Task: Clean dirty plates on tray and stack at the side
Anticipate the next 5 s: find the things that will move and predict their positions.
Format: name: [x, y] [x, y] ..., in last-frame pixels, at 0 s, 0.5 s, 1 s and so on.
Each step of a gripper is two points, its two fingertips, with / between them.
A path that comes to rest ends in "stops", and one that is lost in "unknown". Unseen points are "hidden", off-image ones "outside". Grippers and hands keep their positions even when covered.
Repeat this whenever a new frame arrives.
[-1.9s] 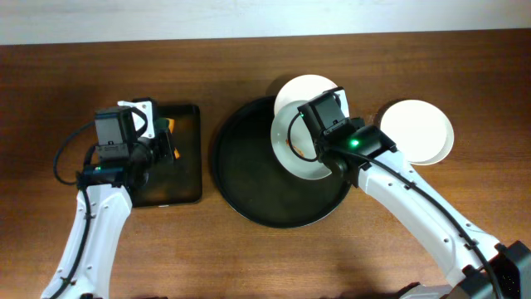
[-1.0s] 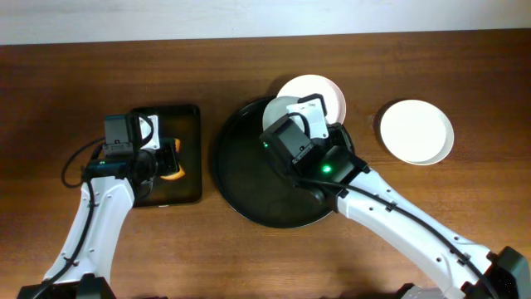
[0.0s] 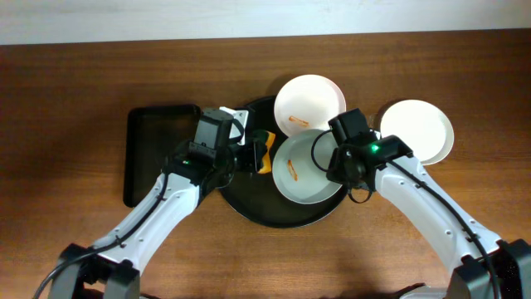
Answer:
pale green plate: [309, 166] [304, 183] [303, 184] [304, 183] [305, 181] [306, 180] [306, 180] [306, 180] [306, 180] [306, 180] [311, 186]
orange and green sponge: [264, 152] [286, 167] [287, 185] [289, 184] [292, 183] hidden hidden hidden [262, 135] [250, 133] [248, 134]
robot's left gripper: [265, 149]/[265, 149] [292, 167]/[292, 167] [289, 184]/[289, 184] [296, 184]/[296, 184] [296, 181]/[296, 181] [289, 176]/[289, 176] [290, 155]/[290, 155] [281, 117]/[281, 117] [262, 133]/[262, 133] [245, 132]/[245, 132] [245, 132]/[245, 132]
robot's right gripper: [346, 174]/[346, 174] [339, 195]/[339, 195] [339, 196]/[339, 196] [339, 197]/[339, 197] [325, 188]/[340, 189] [331, 193]/[331, 193] [331, 192]/[331, 192] [328, 191]/[331, 192] [330, 168]/[350, 168] [336, 183]/[345, 182] [350, 167]/[350, 167]

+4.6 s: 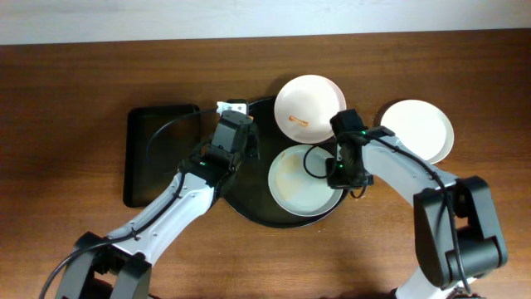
pale green plate: [306, 180] [312, 188] [319, 195] [324, 200] [324, 197] [324, 194] [338, 175] [342, 153] [334, 138] [314, 136] [304, 140]
orange and green sponge: [247, 133] [248, 134] [250, 135] [252, 136] [257, 140] [260, 142] [260, 142] [253, 143] [241, 145] [258, 156] [286, 158]
robot's left gripper: [245, 132]/[245, 132] [245, 132]/[245, 132] [247, 133]/[247, 133] [252, 135]/[252, 135] [260, 139]/[260, 139] [259, 139]/[259, 139] [259, 140]/[259, 140] [262, 147]/[262, 147] [245, 142]/[245, 142] [261, 150]/[261, 150] [290, 147]/[290, 147]
robot's right gripper: [339, 184]/[341, 184] [354, 171]/[354, 171] [357, 206]/[357, 206] [361, 189]/[361, 189] [358, 187]/[373, 184] [352, 211]/[369, 219] [360, 214]/[360, 214] [379, 149]/[379, 148] [350, 126]/[350, 126] [340, 117]/[340, 117] [336, 122]/[336, 122]

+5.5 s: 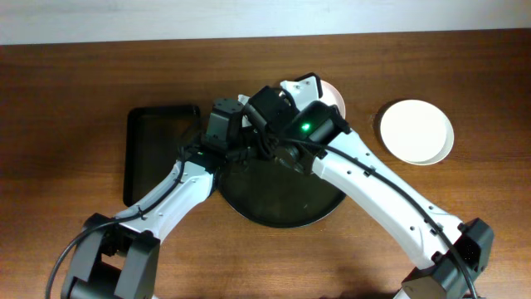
pale pink plate: [309, 112] [309, 112] [309, 112] [309, 112] [309, 112] [309, 112] [309, 112] [309, 112] [308, 111] [300, 112] [298, 113]
orange and green sponge: hidden [282, 164] [290, 169] [287, 173] [287, 174] hidden [297, 171] hidden hidden hidden [257, 135]
robot's left gripper: [289, 137]/[289, 137] [290, 156]/[290, 156] [299, 161]/[299, 161] [295, 163]/[295, 163] [297, 170]/[297, 170] [309, 163]/[309, 163] [309, 160]/[309, 160] [302, 139]/[302, 139] [305, 97]/[305, 97] [286, 109]/[286, 109] [257, 135]/[257, 135]
robot's right gripper: [330, 121]/[330, 121] [335, 118]/[335, 118] [338, 116]/[338, 115] [338, 116]/[338, 115] [338, 116]/[338, 116] [339, 117]/[339, 117] [339, 118]/[339, 118] [343, 118]/[343, 118] [343, 118]/[343, 118] [355, 121]/[365, 120] [337, 169]/[348, 168]

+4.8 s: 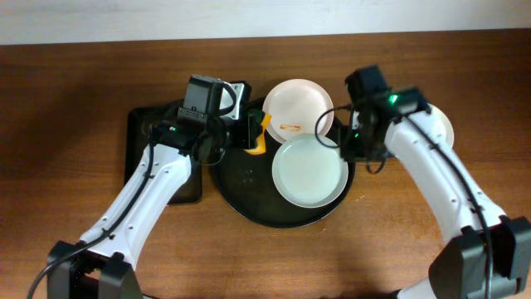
pale green plate: [309, 170] [309, 170] [309, 170] [329, 127] [395, 105] [409, 122] [414, 130] stops
pale pink plate: [298, 113] [298, 112] [298, 111] [293, 113] [293, 113] [293, 113] [292, 114] [291, 114] [310, 125] [334, 139] [337, 150]
orange and green sponge: [258, 134] [255, 138] [252, 142] [250, 142] [248, 145] [247, 144] [249, 144] [253, 145] [254, 147] stops
robot's left gripper: [260, 130]/[260, 130] [255, 139]/[255, 139] [255, 139]/[255, 139] [252, 138]/[252, 138] [251, 142]/[251, 142] [251, 142]/[251, 142] [244, 142]/[250, 142] [243, 143]/[249, 143] [241, 143]/[247, 143] [246, 145]/[261, 146] [254, 150]/[255, 150]
robot's right gripper: [347, 155]/[361, 155] [340, 160]/[351, 159] [343, 168]/[343, 168] [368, 122]/[368, 122] [435, 111]/[435, 111] [447, 126]/[471, 144] [299, 87]/[331, 70] [317, 103]/[326, 98] [362, 77]/[362, 77] [375, 144]/[375, 144] [378, 167]/[378, 167]

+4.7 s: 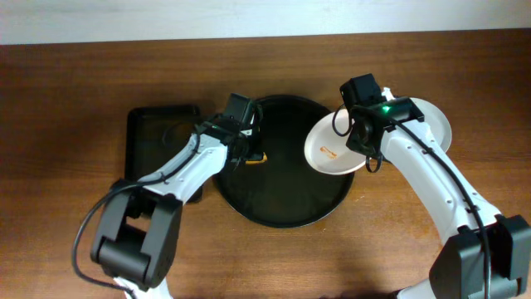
pale pink plate: [339, 141] [336, 156] [334, 170] [334, 159] [334, 151] [327, 160] [321, 169] [321, 171] [320, 174] [320, 172] [319, 168]
orange and green sponge: [255, 150] [256, 148] [256, 146] [256, 147] [262, 150] [289, 160] [316, 169] [315, 174] [315, 178] [314, 176] [308, 165]
robot's left gripper: [246, 148]/[261, 148] [255, 149]/[255, 149] [257, 149]/[257, 149] [257, 152]/[257, 152] [260, 153]/[260, 153] [291, 153]/[291, 153] [317, 175]/[317, 175] [316, 180]/[316, 180] [311, 183]/[311, 183] [312, 179]/[312, 179] [306, 164]/[306, 164]
robot's right gripper: [378, 146]/[378, 146] [371, 182]/[380, 184] [363, 161]/[384, 164] [357, 172]/[364, 173] [370, 153]/[370, 153] [358, 158]/[358, 158] [358, 173]/[358, 173] [349, 177]/[349, 177] [353, 185]/[353, 185] stops

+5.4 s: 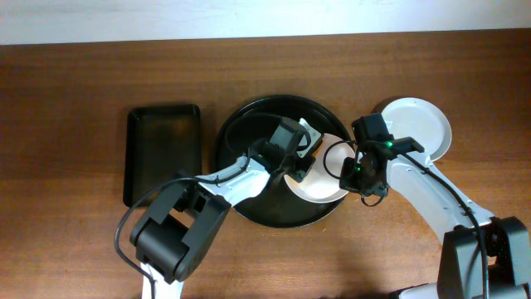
pale pink plate: [319, 168] [319, 167] [309, 171] [299, 175] [306, 167] [314, 194] [314, 193] [308, 203] [317, 147] [316, 106] [358, 111]
orange and green sponge: [304, 163] hidden hidden [232, 103] [232, 105] [231, 108] [231, 108] [231, 108] [231, 109] [227, 115] [243, 124]
robot's left gripper: [307, 157]/[307, 157] [310, 130]/[310, 130] [226, 86]/[226, 86] [228, 111]/[228, 111] [227, 116]/[227, 116] [226, 119]/[226, 119] [226, 120]/[226, 120] [226, 120]/[226, 120] [226, 120]/[226, 120] [223, 125]/[223, 125] [242, 130]/[242, 130]
robot's right gripper: [352, 187]/[353, 187] [352, 187]/[352, 187] [341, 169]/[362, 172] [330, 185]/[333, 185] [343, 156]/[343, 156] [345, 180]/[354, 175] [332, 206]/[357, 207] [345, 207]/[346, 207] [354, 130]/[354, 130] [337, 107]/[338, 107] [381, 116]/[381, 116]

